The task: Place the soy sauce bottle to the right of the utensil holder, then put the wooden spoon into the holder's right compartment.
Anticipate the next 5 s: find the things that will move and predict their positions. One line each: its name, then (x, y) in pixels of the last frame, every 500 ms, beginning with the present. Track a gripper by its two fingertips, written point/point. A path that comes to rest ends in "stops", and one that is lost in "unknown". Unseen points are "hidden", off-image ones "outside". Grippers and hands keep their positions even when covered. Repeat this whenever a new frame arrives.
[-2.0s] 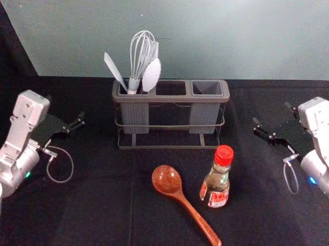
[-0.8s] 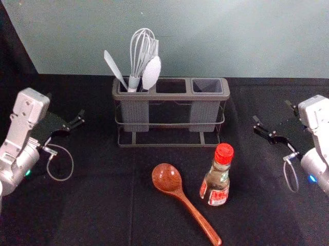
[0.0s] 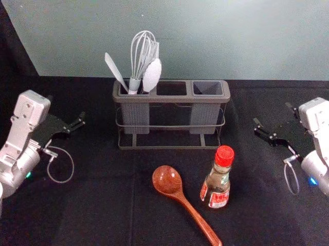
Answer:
soy sauce bottle with red cap: (217, 179) (217, 179) (217, 179) (217, 179) (217, 179) (217, 179) (217, 179) (217, 179) (223, 175) (244, 157) (244, 141)
robot's right gripper: (257, 126)/(287, 110) (258, 130)/(288, 114) (263, 146)/(294, 128) (260, 172)/(291, 151) (236, 181)/(264, 157) (216, 176)/(244, 152) (208, 171)/(236, 147) (208, 162)/(226, 147) (218, 155)/(229, 146) (242, 135)/(253, 128) (251, 113)/(262, 108)

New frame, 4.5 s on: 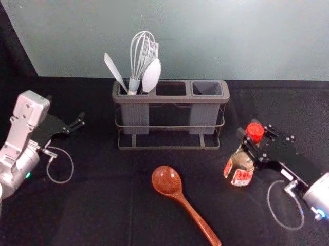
soy sauce bottle with red cap: (244, 157) (244, 141) (245, 126) (243, 116) (241, 115) stops
robot's right gripper: (242, 135)/(253, 128) (251, 113)/(262, 108) (245, 102)/(256, 97) (242, 95)/(252, 90) (239, 93)/(251, 88) (237, 90)/(262, 80) (229, 106)/(258, 91) (192, 147)/(221, 129) (172, 169)/(200, 149) stops

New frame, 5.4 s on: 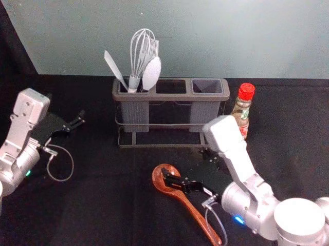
wooden spoon: (184, 200) (184, 200) (184, 200) (184, 200) (184, 200) (184, 200) (195, 195) (218, 185) (234, 168) (239, 158) (239, 158)
robot's right gripper: (166, 178)/(194, 157) (161, 187)/(188, 167) (154, 192)/(180, 171) (152, 195)/(179, 174) (154, 195)/(180, 175) (154, 195)/(178, 176) (160, 190)/(182, 173) (185, 172)/(210, 153) (204, 153)/(232, 135) (213, 143)/(244, 125) (213, 144)/(243, 127)

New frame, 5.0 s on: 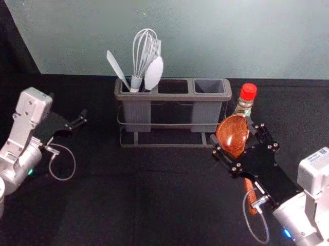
wooden spoon: (239, 158) (239, 159) (233, 120) (227, 82) (221, 43) (209, 29) (203, 31) (204, 56) (204, 65) (205, 70) (205, 76)
robot's right gripper: (213, 144)/(243, 127) (212, 144)/(243, 126) (209, 117)/(240, 99) (202, 63)/(235, 41) (199, 28)/(231, 8) (189, 11)/outside (185, 16)/(215, 1) (186, 37)/(214, 24) (187, 46)/(214, 33) (190, 50)/(217, 38) (190, 55)/(218, 42)

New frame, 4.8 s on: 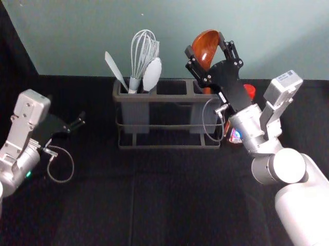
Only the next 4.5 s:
wooden spoon: (206, 73) (202, 80) (198, 88) stops
robot's right gripper: (189, 54)/(217, 41) (191, 55)/(220, 42) (192, 51)/(225, 36) (219, 35)/(257, 20) (258, 44)/(298, 30) (274, 76)/(312, 63) (269, 112)/(302, 100) (268, 114)/(301, 103) stops

